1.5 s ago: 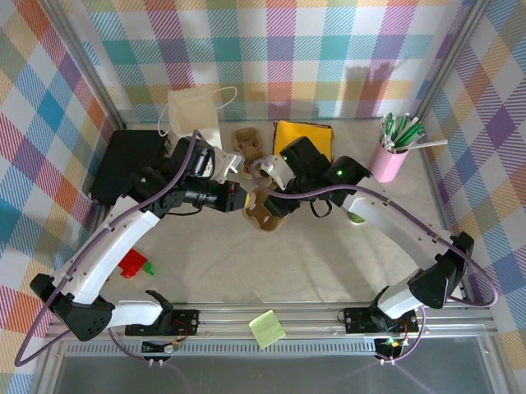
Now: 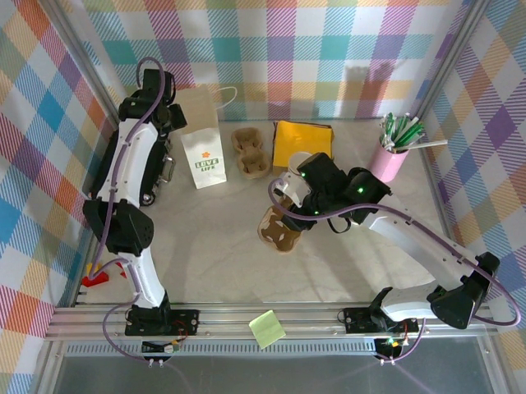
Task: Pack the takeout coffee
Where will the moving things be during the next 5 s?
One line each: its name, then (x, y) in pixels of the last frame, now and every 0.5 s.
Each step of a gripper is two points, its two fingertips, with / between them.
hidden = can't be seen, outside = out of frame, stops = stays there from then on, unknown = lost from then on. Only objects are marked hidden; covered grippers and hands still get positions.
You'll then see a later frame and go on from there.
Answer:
white paper bag: (199, 138) (209, 153) (219, 169) (230, 195) (243, 209) (257, 212) (264, 216) (266, 221) (267, 226) (262, 221) (256, 217)
brown pulp cup carrier: (284, 224) (288, 223) (292, 221) (291, 209) (274, 197) (258, 194) (257, 196) (262, 198) (268, 199) (268, 204) (268, 209)
robot's left gripper: (161, 125)/(176, 120) (173, 123)/(173, 123) (185, 145)/(185, 145) (210, 180)/(210, 180) (222, 196)/(222, 196) (237, 191)/(237, 191) (244, 196)/(244, 196) (250, 205)/(250, 205) stops
robot's right gripper: (285, 220)/(291, 210) (289, 222)/(296, 212) (294, 216)/(301, 206) (295, 202)/(302, 190) (275, 191)/(281, 180) (254, 201)/(259, 192) (263, 201)/(268, 194) (269, 201)/(274, 194) (272, 203)/(277, 196) (272, 213)/(277, 204) (267, 207)/(273, 197)

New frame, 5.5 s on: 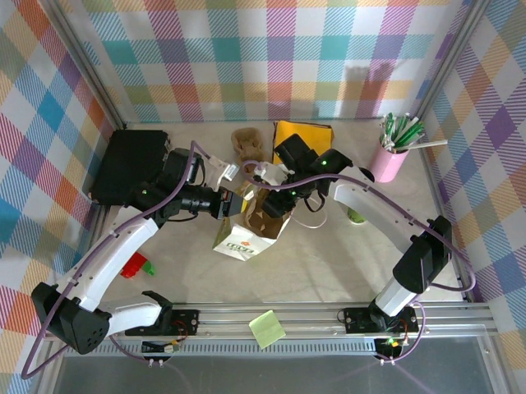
white paper bag: (255, 218) (259, 218) (263, 222) (263, 224) (263, 228) (263, 228) (262, 226) (255, 221) stops
brown pulp cup carrier: (267, 213) (270, 213) (266, 216) (263, 221) (263, 228) (263, 232) (262, 232) (259, 229) stops
robot's left gripper: (246, 205)/(246, 205) (244, 198)/(244, 198) (242, 203)/(242, 203) (237, 201)/(237, 201) (236, 209)/(236, 209) (237, 209)/(237, 209) (237, 210)/(238, 210) (229, 209)/(229, 209) (215, 207)/(226, 207) (211, 180)/(227, 182) (208, 155)/(230, 158)
robot's right gripper: (266, 210)/(272, 200) (272, 211)/(277, 201) (270, 214)/(275, 204) (272, 221)/(276, 211) (273, 227)/(278, 218) (275, 239)/(280, 227) (265, 225)/(274, 207) (258, 196)/(277, 180) (282, 186)/(307, 182) (292, 177)/(316, 178) (287, 178)/(309, 178)

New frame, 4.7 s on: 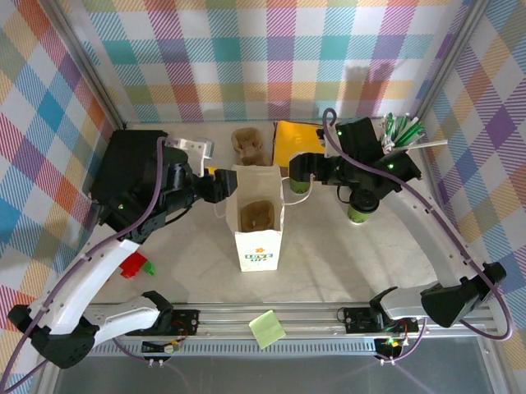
white paper bag: (256, 218) (256, 218) (256, 218) (256, 218) (254, 218) (248, 216) (242, 216) (239, 221) (242, 224) (245, 226) (247, 227)
brown pulp cup carrier: (258, 225) (258, 225) (258, 225) (258, 225) (254, 222) (250, 219) (247, 223) (245, 229) (246, 232) (247, 235) (248, 238)
robot's left gripper: (217, 171)/(235, 174) (197, 152)/(223, 153) (208, 154)/(235, 156) (212, 156)/(237, 161) (209, 154)/(235, 160) (207, 153)/(232, 162) (219, 166)/(237, 171) (242, 203)/(251, 204) (244, 227)/(251, 227) (253, 232)/(257, 232) (259, 234)/(262, 234)
robot's right gripper: (291, 171)/(313, 172) (290, 173)/(312, 174) (280, 158)/(299, 163) (268, 184)/(279, 185) (273, 187)/(274, 188) (266, 181)/(267, 181) (264, 184)/(266, 184) (268, 192)/(269, 193) (270, 195)/(272, 196) (272, 195)/(274, 196) (275, 196)/(276, 197)

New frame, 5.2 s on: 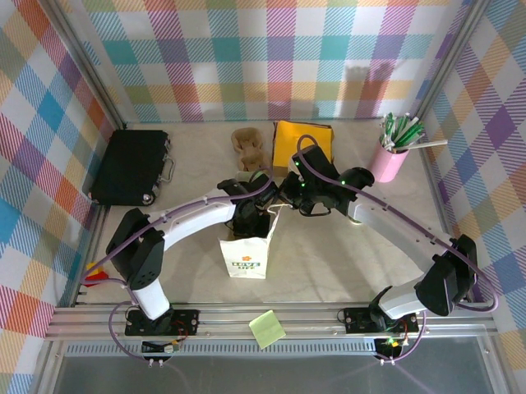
white paper bag: (247, 227) (249, 227) (250, 227) (251, 222) (252, 217) (251, 216) (252, 216) (256, 218) stops
brown pulp cup carrier: (248, 239) (250, 240) (250, 240) (252, 237) (254, 233) (256, 232) stops
robot's left gripper: (257, 237)/(260, 237) (257, 238)/(258, 238) (258, 240)/(260, 240) (259, 240)/(260, 240) (259, 233)/(261, 234) (260, 223)/(264, 224) (255, 208)/(262, 209) (233, 174)/(251, 175) (214, 180)/(234, 181) (227, 189)/(242, 188) (226, 193)/(239, 191)
robot's right gripper: (278, 197)/(278, 198) (281, 197)/(281, 198) (284, 198)/(285, 198) (284, 196)/(285, 197) (283, 188)/(284, 189) (277, 185)/(278, 185) (274, 184)/(278, 187) (280, 173)/(295, 181) (318, 159)/(338, 169) (343, 177)/(367, 186) (352, 195)/(378, 203)

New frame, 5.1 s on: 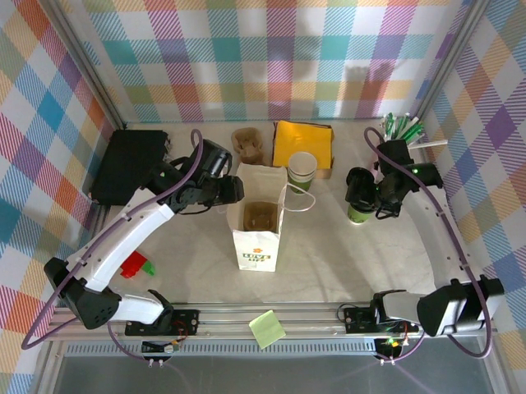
white paper bag: (256, 218) (259, 217) (268, 215) stops
robot's left gripper: (225, 194)/(239, 192) (235, 198)/(242, 196) (244, 196)/(247, 194) stops
robot's right gripper: (353, 199)/(379, 207) (356, 199)/(382, 207) (355, 195)/(381, 202) (354, 197)/(378, 203) (354, 196)/(378, 200) (354, 197)/(377, 202) (354, 200)/(377, 203) (351, 196)/(376, 200) (350, 200)/(374, 204) (347, 201)/(371, 203) (348, 202)/(369, 203)

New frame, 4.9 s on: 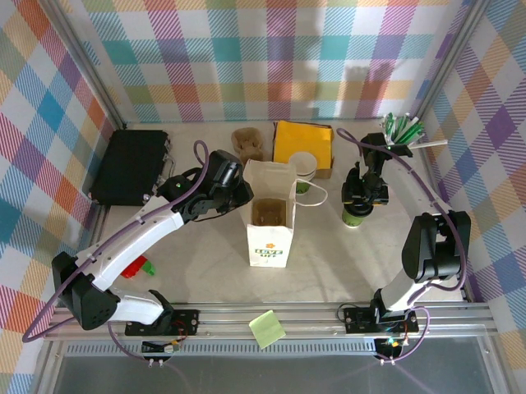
green coffee cup with black lid: (357, 210) (353, 214) (353, 215) (352, 215) (352, 215) (351, 215) (350, 208) (346, 190) (331, 179) (299, 181) (274, 183)
robot's left gripper: (245, 195)/(249, 193) (245, 194)/(250, 192) (245, 194)/(250, 191) (245, 193)/(250, 191) (245, 193)/(250, 191) (246, 195)/(250, 192) (245, 195)/(250, 192) (232, 186)/(248, 180) (212, 194)/(228, 189) (204, 201)/(220, 197) (207, 220)/(219, 219)
robot's right gripper: (348, 202)/(370, 203) (344, 206)/(367, 207) (344, 203)/(369, 205) (343, 206)/(367, 208) (343, 209)/(366, 210) (342, 209)/(365, 210) (341, 206)/(363, 206) (341, 189)/(365, 189) (331, 158)/(356, 158) (285, 161)/(310, 158) (268, 188)/(292, 183)

